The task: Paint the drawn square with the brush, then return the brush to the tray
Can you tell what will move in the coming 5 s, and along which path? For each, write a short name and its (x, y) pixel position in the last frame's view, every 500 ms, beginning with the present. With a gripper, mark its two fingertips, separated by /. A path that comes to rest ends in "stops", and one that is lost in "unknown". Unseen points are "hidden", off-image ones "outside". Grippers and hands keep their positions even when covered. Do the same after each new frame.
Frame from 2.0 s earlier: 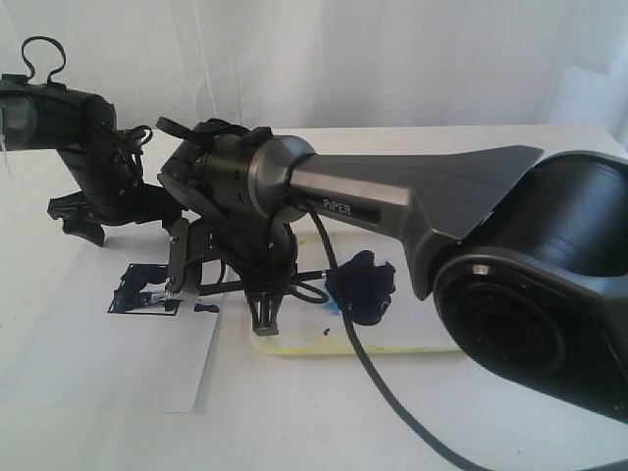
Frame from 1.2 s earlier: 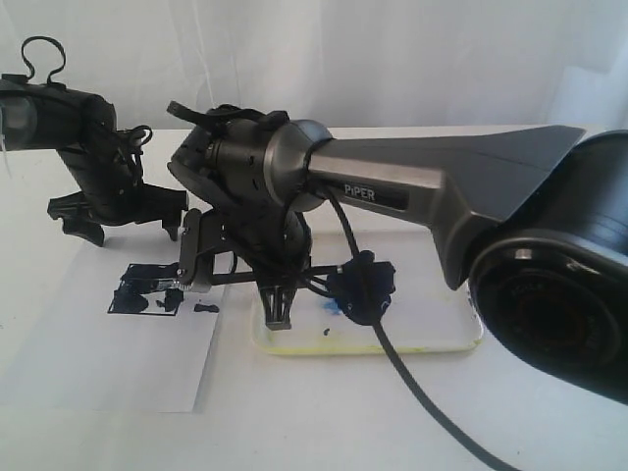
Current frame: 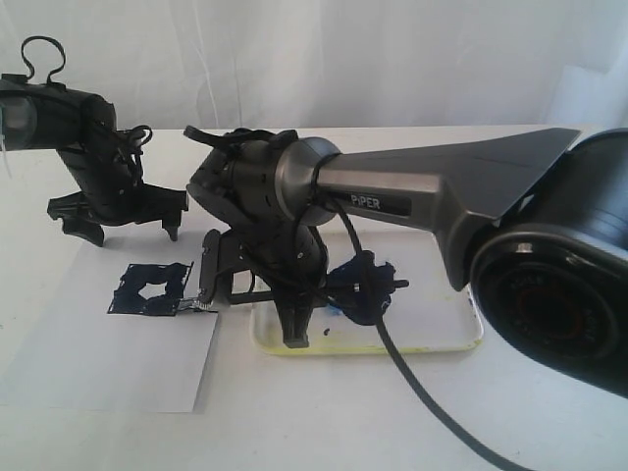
long black paintbrush: (277, 295) (277, 287) (275, 273) (268, 275) (261, 280) (255, 272) (261, 266) (272, 260) (295, 257) (394, 261) (482, 275)
robot's right gripper: (353, 265)/(354, 256) (347, 261)/(348, 252) (351, 240)/(352, 231) (346, 242)/(347, 233) (342, 248)/(343, 239) (337, 232)/(337, 223) (343, 231)/(343, 222) (352, 233)/(353, 224) (367, 234)/(368, 225) (465, 247)/(467, 237) (556, 280)/(559, 271)

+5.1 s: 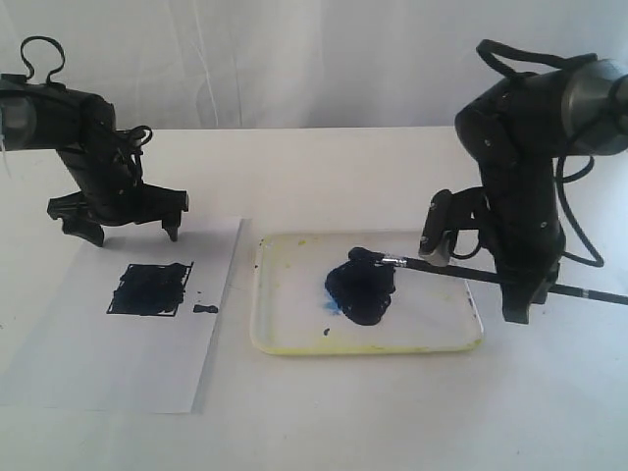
long black paintbrush: (498, 279) (502, 290) (504, 302) (504, 310) stops
white paper with drawn square: (129, 315) (129, 315) (129, 315) (126, 320) (122, 329) stops
robot's left gripper: (98, 246)/(174, 238) (99, 245)/(174, 238) (99, 245)/(174, 238) (98, 242)/(174, 235) (87, 221)/(166, 215) (61, 186)/(148, 184) (73, 212)/(77, 212) (21, 236)/(25, 236) outside outside outside
robot's right gripper: (569, 285)/(572, 276) (583, 297)/(585, 288) (569, 307)/(572, 293) (571, 321)/(586, 273) (550, 266)/(578, 220) (538, 244)/(567, 219) (555, 195)/(556, 195) (624, 227)/(624, 227) outside outside outside

